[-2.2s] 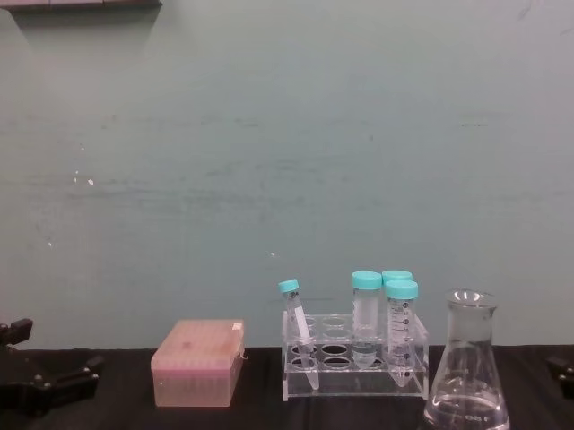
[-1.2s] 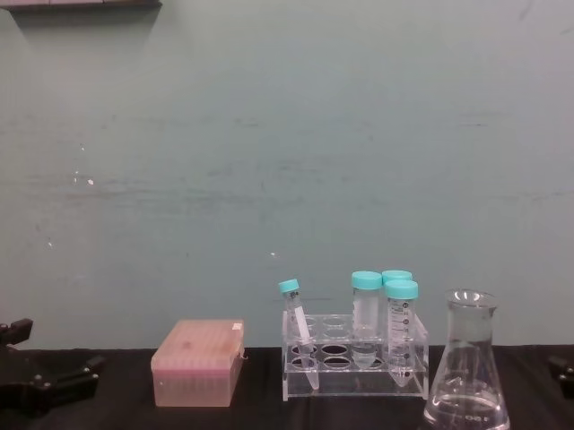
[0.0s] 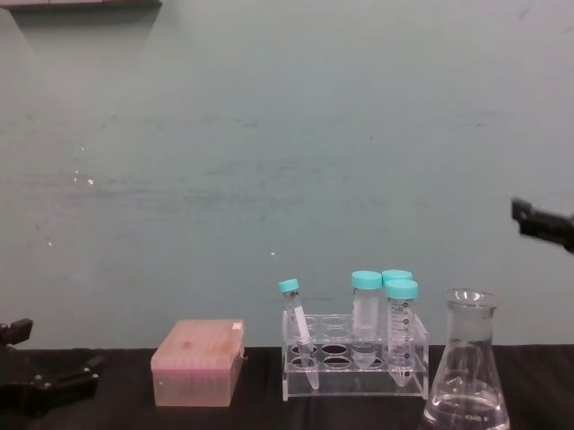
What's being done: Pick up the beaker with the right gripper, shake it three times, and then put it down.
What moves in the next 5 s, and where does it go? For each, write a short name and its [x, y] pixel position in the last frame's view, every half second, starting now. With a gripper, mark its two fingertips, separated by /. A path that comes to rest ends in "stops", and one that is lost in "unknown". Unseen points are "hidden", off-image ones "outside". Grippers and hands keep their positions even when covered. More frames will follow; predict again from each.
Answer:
robot's right gripper: [514, 223]/outside [467, 234]/[530, 213] [477, 330]/[539, 307] [458, 360]/[519, 337] [433, 365]/[495, 345] [427, 357]/[490, 339] [423, 357]/[487, 339] [429, 358]/[493, 341] [429, 358]/[493, 340] [424, 352]/[488, 334] [422, 353]/[486, 336]

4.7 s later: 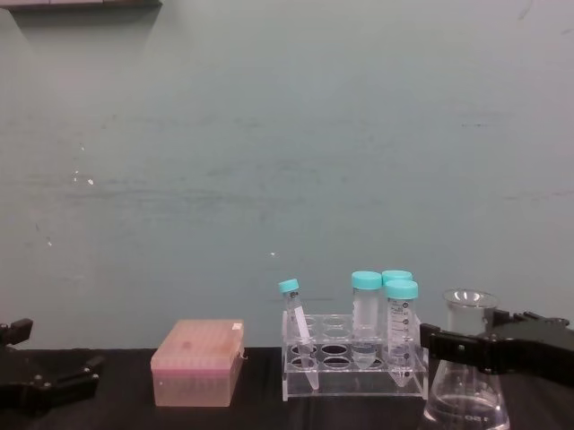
clear glass conical flask: [468, 369] [468, 369] [470, 369] [472, 368] [478, 358] [479, 349] [468, 341] [464, 338] [499, 317] [547, 283] [559, 277]
robot's right gripper: [423, 351]/[487, 334] [422, 353]/[486, 336] [429, 350]/[477, 337] [439, 347]/[469, 339] [447, 326]/[476, 318] [454, 307]/[483, 306] [472, 278]/[494, 301] [479, 279]/[499, 304] [486, 270]/[513, 279] [516, 249]/[543, 228] [513, 264]/[534, 234]

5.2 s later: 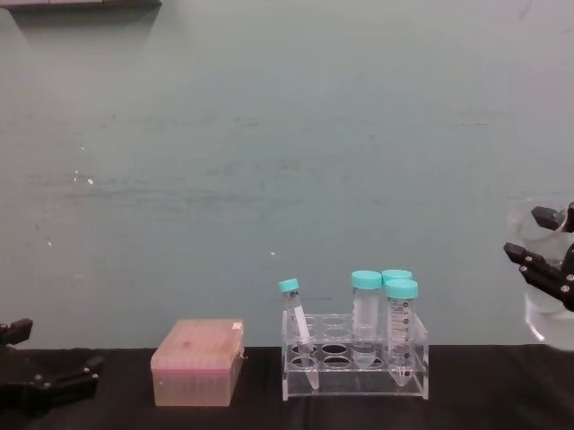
clear glass conical flask: [560, 278] [523, 318] [508, 341] [509, 342] [509, 342] [509, 342] [489, 330] [475, 323] [500, 325] [551, 293] [551, 294]
robot's right gripper: [512, 263]/[534, 233] [487, 276]/[514, 265] [478, 293]/[505, 289] [479, 296]/[505, 290] [479, 296]/[506, 290] [479, 296]/[506, 290] [479, 296]/[506, 290] [479, 258]/[496, 285] [488, 270]/[511, 284] [508, 270]/[529, 242] [509, 288]/[524, 253]

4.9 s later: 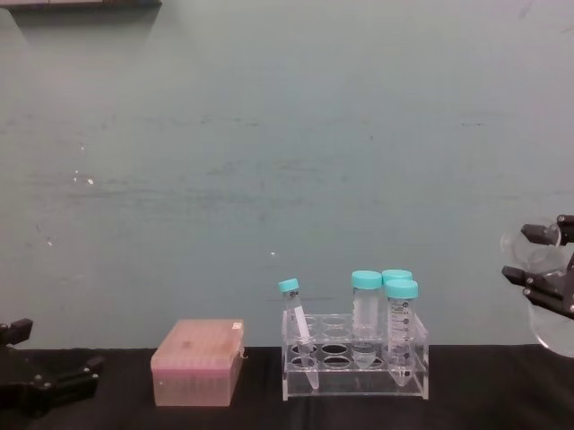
clear glass conical flask: [558, 290] [525, 307] [503, 335] [503, 335] [496, 327] [481, 313] [462, 295] [500, 306] [543, 296] [552, 299] [529, 320]
robot's right gripper: [510, 283]/[526, 249] [490, 268]/[514, 252] [469, 286]/[493, 278] [468, 287]/[492, 279] [468, 286]/[492, 278] [467, 238]/[488, 252] [469, 224]/[483, 255] [468, 251]/[493, 247] [498, 286]/[513, 251] [506, 299]/[517, 261] [485, 292]/[504, 264]

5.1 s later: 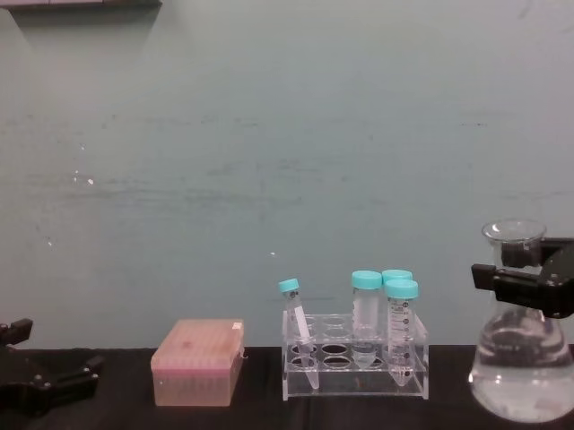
clear glass conical flask: [520, 327] [515, 338] [514, 340] [509, 340] [498, 344] [489, 350] [481, 357] [473, 363] [470, 365] stops
robot's right gripper: [479, 289]/[501, 268] [473, 300]/[496, 286] [472, 299]/[495, 284] [469, 294]/[492, 279] [463, 298]/[487, 289] [451, 312]/[475, 303] [445, 329]/[469, 319] [441, 336]/[464, 327] [441, 336]/[465, 328] [440, 338]/[464, 330] [436, 340]/[460, 333]

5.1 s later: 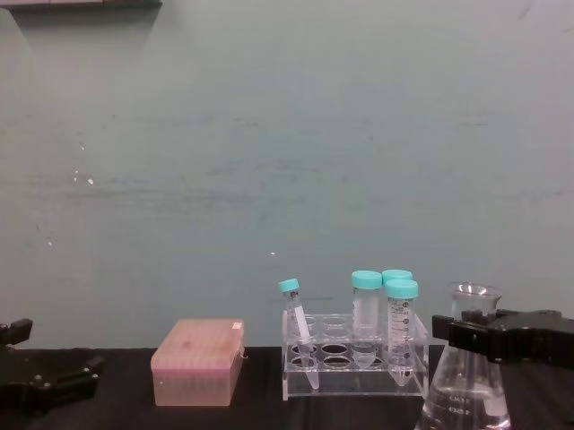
robot's right gripper: [436, 341]/[460, 333] [433, 343]/[456, 336] [429, 345]/[452, 338] [432, 350]/[455, 343] [433, 352]/[456, 345] [433, 352]/[457, 345] [432, 350]/[456, 343] [433, 335]/[457, 329] [434, 321]/[459, 315] [437, 326]/[461, 320] [434, 332]/[459, 325]

